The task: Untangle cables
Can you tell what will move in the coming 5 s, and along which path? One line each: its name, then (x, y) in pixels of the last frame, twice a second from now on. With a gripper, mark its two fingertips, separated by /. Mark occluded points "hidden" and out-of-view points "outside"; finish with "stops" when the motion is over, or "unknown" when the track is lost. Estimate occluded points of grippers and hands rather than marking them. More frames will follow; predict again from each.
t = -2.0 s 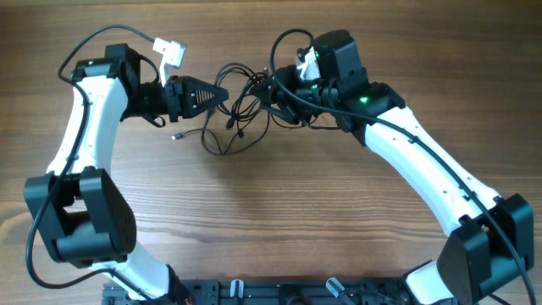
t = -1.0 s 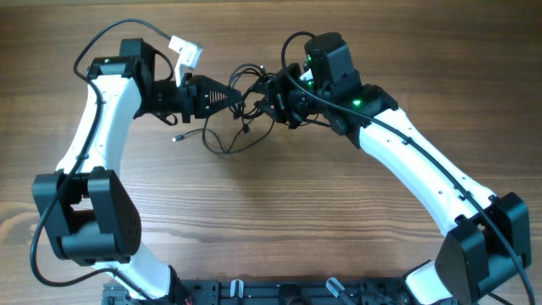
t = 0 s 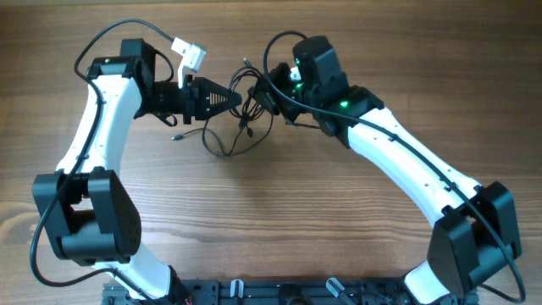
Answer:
tangled black cables: (242, 107) (252, 95) (260, 97) (265, 100) (269, 105) (270, 112) (271, 119) (272, 118) (269, 116) (256, 107) (256, 108)
robot's left gripper: (240, 98)/(240, 99) (229, 92)/(229, 92) (225, 94)/(226, 94) (216, 84)/(216, 84) (246, 83)/(246, 83) (258, 98)/(258, 98) (259, 98)/(259, 98) (262, 95)/(262, 96) (255, 95)/(255, 95) (228, 89)/(228, 89) (226, 88)/(227, 88)
robot's right gripper: (250, 90)/(250, 91) (270, 56)/(270, 56) (306, 50)/(306, 50) (334, 84)/(334, 85) (298, 93)/(322, 105) (304, 83)/(318, 97) (310, 93)/(316, 104) (305, 94)/(310, 103) (298, 96)/(298, 97) (291, 96)/(292, 96) (302, 108)/(322, 115)

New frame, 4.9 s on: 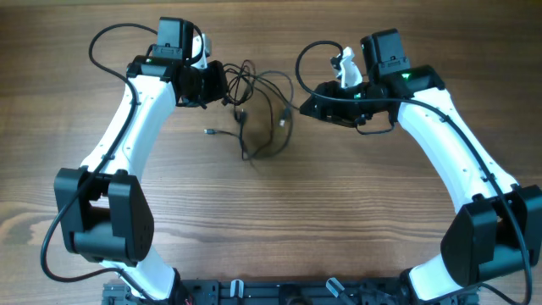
tangled black cables: (255, 107) (260, 111) (274, 114) (275, 114) (276, 114) (276, 114) (277, 113) (276, 113) (271, 112) (267, 111) (267, 111)
robot's left gripper: (226, 88)/(226, 88) (249, 92)/(249, 92) (275, 92)/(275, 92) (277, 92)/(277, 92) (278, 92)/(278, 92) (278, 93)/(278, 93) (280, 93)/(280, 93) (269, 92)/(270, 92) (245, 86)/(245, 86) stops
robot's right gripper: (301, 110)/(319, 116) (307, 103)/(315, 107) (281, 106)/(288, 108) (288, 97)/(295, 100) (285, 98)/(292, 101) (282, 92)/(289, 95) (285, 93)/(285, 93) (284, 82)/(284, 83) (295, 83)/(295, 83) (306, 115)/(306, 115) (280, 116)/(311, 119)

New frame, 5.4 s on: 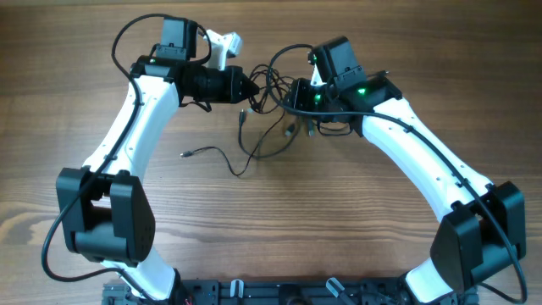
tangled black cables: (269, 112) (273, 114) (274, 115) (272, 114) (264, 114) (249, 65) (237, 36) (241, 75) (257, 43) (258, 49) (245, 97)
robot's left gripper: (257, 89)/(257, 89) (271, 93)/(271, 93) (273, 95)/(273, 95) (264, 94)/(264, 94) (248, 90)/(249, 90) (225, 6)/(225, 6) outside (228, 25)/(229, 25) outside (257, 109)/(258, 109) (199, 135)/(239, 130)
robot's right gripper: (284, 101)/(299, 105) (278, 99)/(291, 106) (274, 95)/(278, 98) (276, 95)/(277, 95) (311, 81)/(338, 90) (320, 84)/(358, 96) (311, 80)/(349, 91) (282, 57)/(293, 65) (292, 78)/(297, 81) (307, 83)/(313, 86) (312, 87)/(320, 91)

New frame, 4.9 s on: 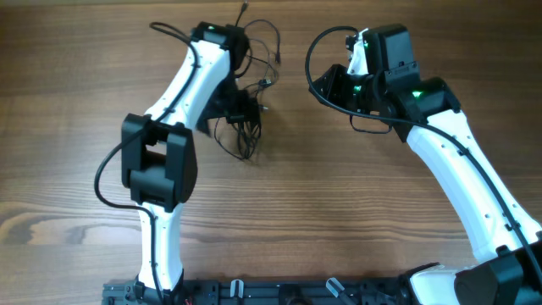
tangled black cables: (248, 97) (235, 98) (235, 99) (238, 100) (251, 102) (259, 104) stops
robot's left gripper: (210, 135)/(249, 131) (144, 127)/(182, 111) (197, 104)/(201, 101) (256, 104)/(256, 104) (201, 112)/(201, 112) (292, 126)/(295, 126) (229, 107)/(245, 101) (233, 125)/(248, 121) (241, 125)/(248, 123) (240, 126)/(250, 124) (238, 143)/(247, 141)
robot's right gripper: (311, 88)/(319, 91) (311, 88)/(322, 92) (315, 87)/(326, 91) (322, 96)/(334, 100) (325, 96)/(338, 99) (329, 97)/(342, 100) (285, 115)/(291, 115) (266, 120)/(277, 120) (269, 125)/(284, 125) (275, 126)/(291, 126) (275, 127)/(288, 126)

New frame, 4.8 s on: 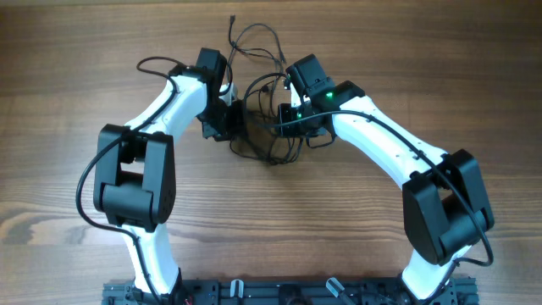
tangled black cables: (263, 107) (261, 102) (260, 98) (259, 93) (268, 100) (276, 107) (277, 112) (268, 114) (262, 111) stops
robot's left gripper: (238, 138)/(248, 135) (243, 141)/(243, 141) (176, 101)/(177, 101) (97, 125)/(97, 125) (70, 140)/(70, 140) (60, 149)/(60, 149) (51, 153)/(51, 153) (96, 145)/(118, 108) (187, 133)/(215, 114) (222, 166)/(247, 154) (226, 161)/(248, 148)
robot's right gripper: (277, 128)/(291, 128) (283, 137)/(285, 137) (309, 95)/(309, 95) (344, 85)/(344, 85) (366, 72)/(367, 73) (402, 84)/(402, 84) (409, 86)/(409, 86) (383, 97)/(383, 97) (364, 98)/(365, 99) stops

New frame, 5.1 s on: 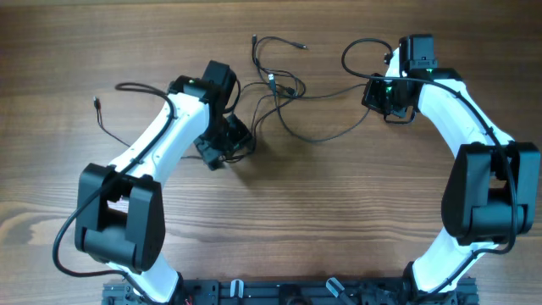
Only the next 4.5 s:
tangled black cables: (261, 110) (258, 113) (255, 116) (256, 121) (256, 122) (255, 125) (251, 128) stops
robot's left gripper: (225, 166)/(248, 150) (204, 156)/(205, 155) (190, 160)/(190, 160) (175, 173)/(201, 145) (175, 170)/(202, 144) (188, 113)/(217, 83) (241, 121)/(258, 109) (250, 102)/(251, 101) (237, 124)/(256, 101) (248, 134)/(262, 119)
robot's right gripper: (364, 100)/(365, 101) (350, 102)/(350, 102) (349, 20)/(349, 19) (366, 1)/(366, 0) (353, 38)/(353, 38) (321, 83)/(321, 83) (297, 96)/(297, 96) stops

